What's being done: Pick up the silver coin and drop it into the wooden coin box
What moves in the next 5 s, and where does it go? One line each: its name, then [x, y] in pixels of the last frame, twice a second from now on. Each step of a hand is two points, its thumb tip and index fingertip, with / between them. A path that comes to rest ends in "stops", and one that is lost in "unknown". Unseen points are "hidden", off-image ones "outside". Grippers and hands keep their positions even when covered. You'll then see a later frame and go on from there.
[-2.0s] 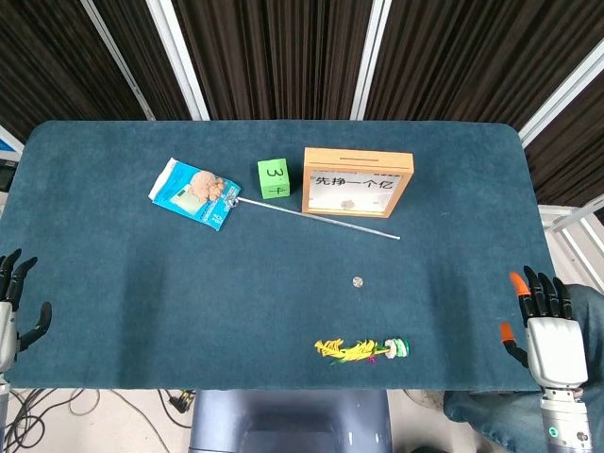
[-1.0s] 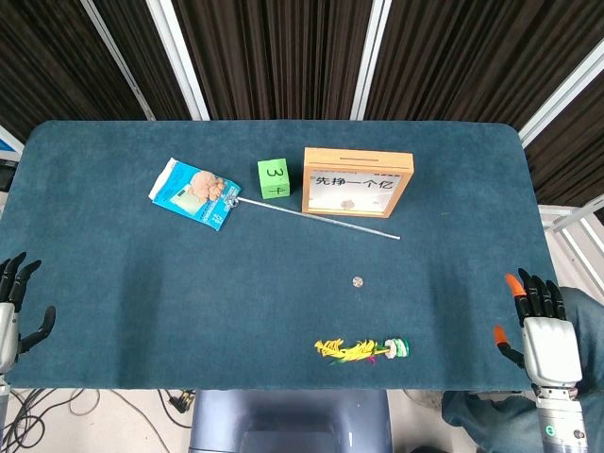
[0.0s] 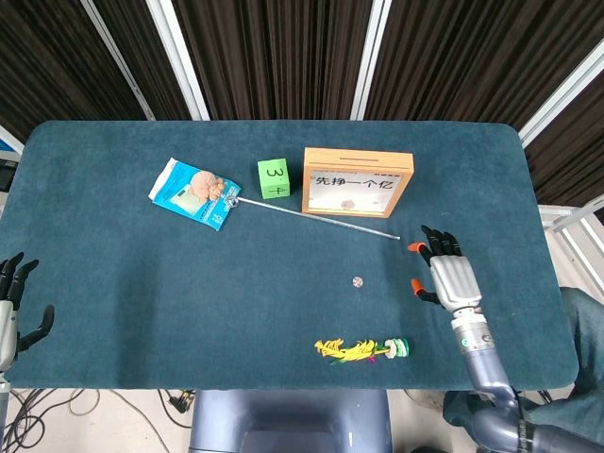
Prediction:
silver coin: [358, 282] [358, 282] [358, 282] [358, 282] [358, 282] [358, 282] [358, 283] [359, 284] [360, 281] [363, 273] [377, 249]
right robot hand: [413, 280]/[409, 248] [386, 291]/[382, 265] [369, 290]/[364, 270] [365, 293]/[359, 278] [362, 293]/[356, 281] [360, 293]/[355, 281] [358, 290]/[355, 281] [357, 286]/[357, 282] [359, 283]/[359, 278] [362, 275]/[362, 270] [377, 251]/[377, 246]

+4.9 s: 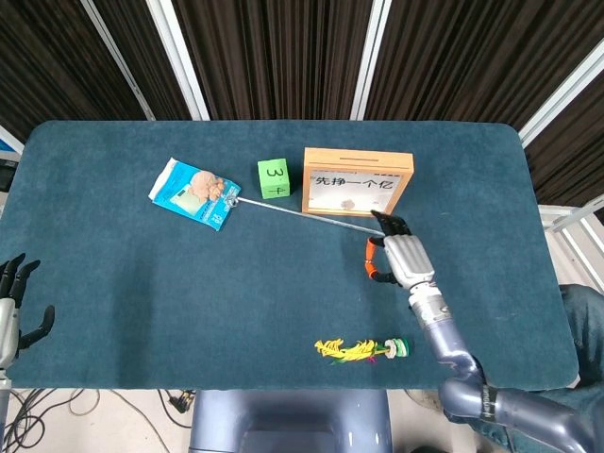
silver coin: [368, 260] [413, 204] [406, 163] [395, 139] [376, 142] [361, 153] [361, 150] [360, 156] stops
right robot hand: [368, 262]/[368, 258] [412, 206]/[413, 201] [406, 165]/[407, 160] [395, 141]/[397, 137] [376, 143]/[378, 139] [362, 153]/[364, 148] [361, 150]/[363, 145] [361, 158]/[362, 152] stops

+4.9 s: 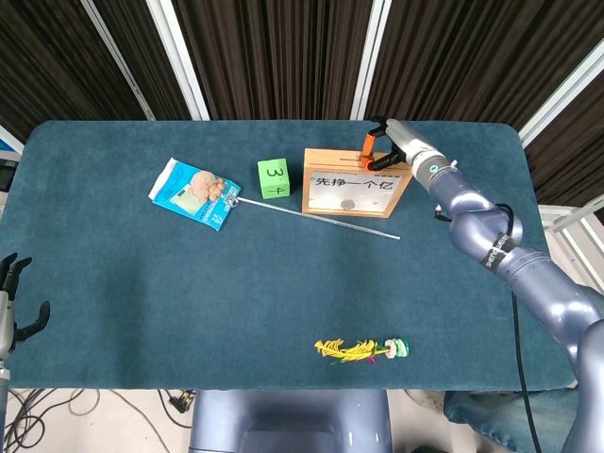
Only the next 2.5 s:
silver coin: [362, 158] [364, 158] [369, 204] stops
right robot hand: [363, 159]/[365, 154] [365, 159]/[366, 153] [368, 158]/[364, 155] [379, 131]/[371, 120] [443, 212]/[439, 185] [494, 277]/[493, 238]

